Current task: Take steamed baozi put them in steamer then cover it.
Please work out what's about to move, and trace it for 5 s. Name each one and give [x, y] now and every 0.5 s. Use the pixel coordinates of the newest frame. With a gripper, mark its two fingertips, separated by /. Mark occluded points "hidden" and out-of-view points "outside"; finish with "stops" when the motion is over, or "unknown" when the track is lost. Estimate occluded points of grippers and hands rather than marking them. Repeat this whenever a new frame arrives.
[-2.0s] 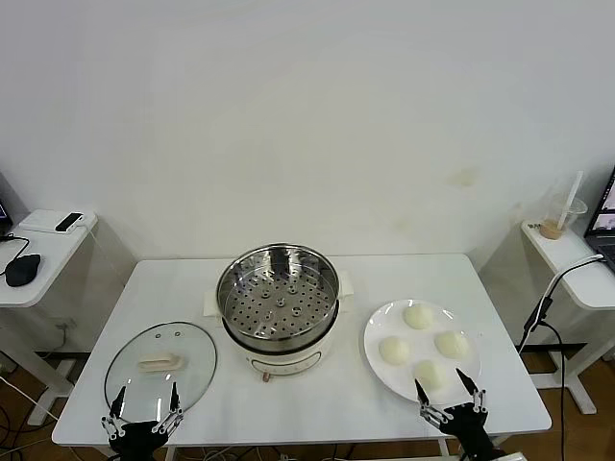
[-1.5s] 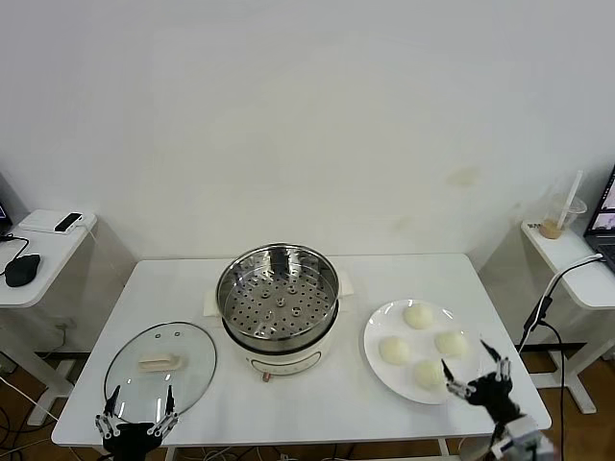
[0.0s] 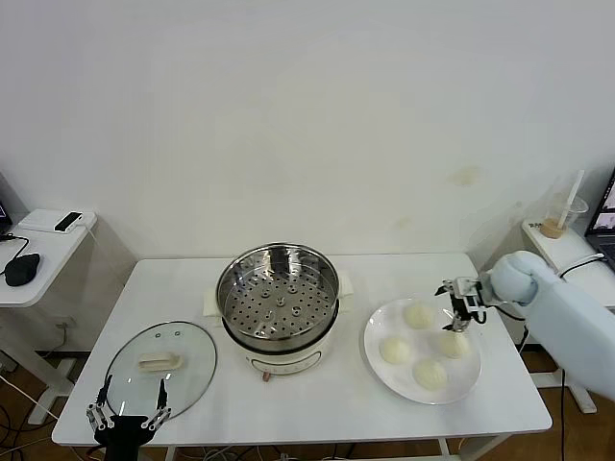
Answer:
white baozi: [418, 316] [418, 316] [418, 316] [418, 312] [418, 297] [390, 255] [327, 240] [305, 253] [282, 266] [278, 270] [278, 270]
robot's left gripper: [110, 378]/[160, 381] [109, 377]/[159, 381] [110, 376]/[159, 381] [110, 376]/[160, 381] [114, 375]/[163, 380] [111, 375]/[160, 380] [99, 370]/[150, 374] [92, 374]/[142, 376] [88, 375]/[139, 374] [85, 375]/[136, 373] [83, 369]/[135, 368]
robot's right gripper: [433, 299]/[439, 331] [423, 300]/[429, 331] [420, 304]/[424, 330] [419, 305]/[422, 324] [422, 280]/[427, 301] [374, 226]/[381, 249] [302, 237]/[315, 257] [277, 249]/[295, 263] [271, 262]/[290, 272] [266, 257]/[295, 271] [289, 228]/[314, 254]

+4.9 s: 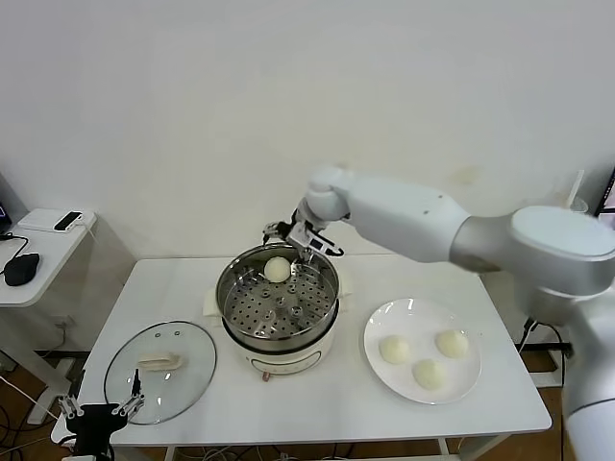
white baozi: [394, 350] [394, 350] [394, 350] [394, 350] [394, 350] [394, 349] [393, 343] [397, 322] [392, 294] [346, 256] [278, 267]
robot's left gripper: [83, 371]/[135, 370] [82, 364]/[134, 364] [77, 361]/[130, 361] [78, 363]/[130, 363] [75, 363]/[127, 364] [75, 364]/[127, 364] [75, 363]/[127, 363] [76, 361]/[129, 361] [80, 352]/[132, 354] [75, 348]/[127, 350] [66, 349]/[120, 351]
robot's right gripper: [277, 234]/[303, 258] [359, 235]/[375, 269] [405, 283]/[415, 319] [402, 320]/[411, 355] [391, 330]/[399, 363] [391, 333]/[399, 366] [393, 336]/[399, 362] [399, 325]/[404, 347] [388, 268]/[393, 291] [325, 240]/[329, 265] [267, 263]/[269, 286]

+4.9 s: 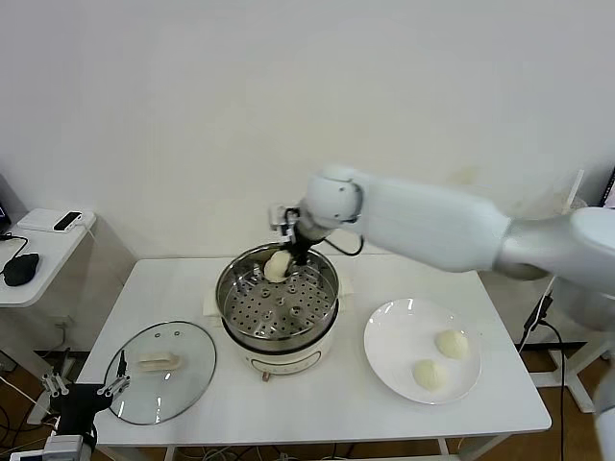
white baozi: [283, 263] [258, 283] [250, 292] stops
white baozi: [430, 374] [430, 374] [430, 374] [430, 374] [430, 374] [430, 374] [430, 374] [430, 374] [430, 374] [433, 373] [438, 356]
robot's left gripper: [67, 350]/[120, 351] [66, 350]/[119, 351] [67, 349]/[121, 350] [68, 349]/[121, 350] [74, 345]/[127, 347] [83, 350]/[135, 353] stops
robot's right gripper: [274, 258]/[277, 281] [251, 276]/[252, 298] [250, 276]/[251, 307] [272, 257]/[278, 290] [351, 254]/[364, 289] [424, 301]/[438, 338] [442, 346]/[455, 383] [438, 358]/[450, 394] [430, 358]/[440, 392] [434, 362]/[441, 386] [437, 341]/[443, 364]

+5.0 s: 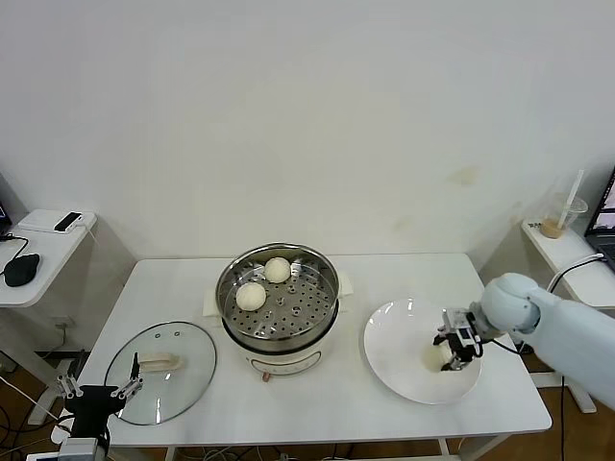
white baozi: [438, 356] [411, 295] [355, 265] [311, 277] [287, 304] [273, 320] stops
robot's left gripper: [82, 351]/[134, 354] [82, 349]/[134, 352] [70, 354]/[123, 355] [59, 357]/[115, 356] [55, 359]/[110, 357] [56, 358]/[111, 357] [55, 356]/[110, 355] [58, 349]/[113, 348] [68, 344]/[122, 346] [75, 346]/[127, 349] [73, 349]/[125, 352]
robot's right gripper: [437, 341]/[443, 364] [415, 277]/[422, 301] [342, 245]/[352, 268] [284, 278]/[300, 297] [267, 303]/[288, 316] [262, 319]/[285, 329] [260, 299]/[295, 316] [302, 247]/[329, 275] [394, 252]/[410, 287] [460, 307]/[470, 342] [471, 328]/[480, 363]

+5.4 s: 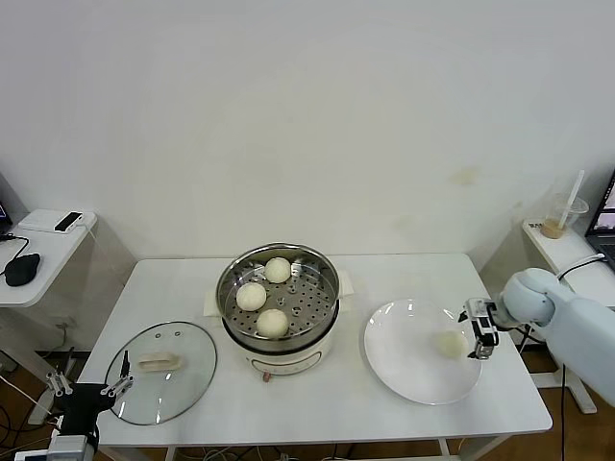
white baozi: [452, 344] [452, 344] [453, 344] [456, 335] [436, 293] [373, 264] [306, 263] [302, 282] [304, 290] stops
robot's right gripper: [462, 323]/[469, 357] [456, 327]/[462, 360] [455, 334]/[460, 361] [457, 331]/[462, 353] [445, 282]/[449, 305] [371, 232]/[375, 257] [306, 252]/[309, 276] [303, 271]/[305, 295] [308, 279]/[309, 302] [309, 265]/[310, 298] [310, 235]/[304, 271]

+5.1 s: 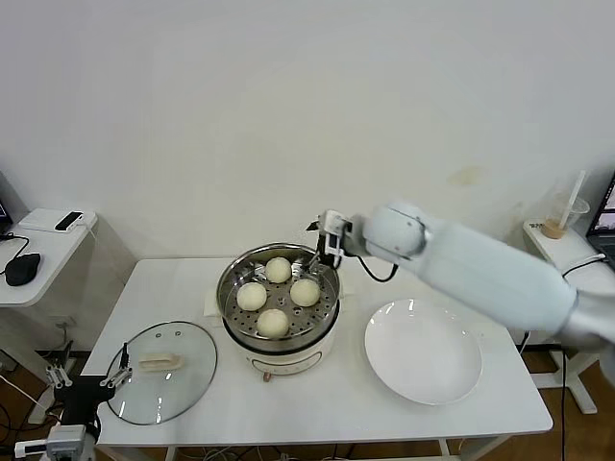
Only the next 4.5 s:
glass lid with cream handle: [160, 373] [160, 373] [160, 373] [160, 373] [160, 373] [160, 373] [160, 373] [156, 370] [126, 344] [106, 327]
robot's left gripper: [70, 343]/[122, 344] [76, 344]/[127, 346] [78, 341]/[122, 354] [125, 347]/[142, 370] [147, 343]/[155, 366] [149, 332]/[155, 355] [150, 333]/[155, 349] [150, 339]/[151, 342] [124, 324]/[126, 326] [98, 284]/[99, 286]
robot's right gripper: [310, 230]/[302, 265] [354, 206]/[327, 237] [467, 248]/[425, 262] [526, 316]/[479, 321] [542, 343]/[493, 345] [544, 356]/[494, 357] [537, 360]/[488, 362] [535, 357]/[485, 360] [526, 352]/[477, 357] [514, 355]/[467, 361]

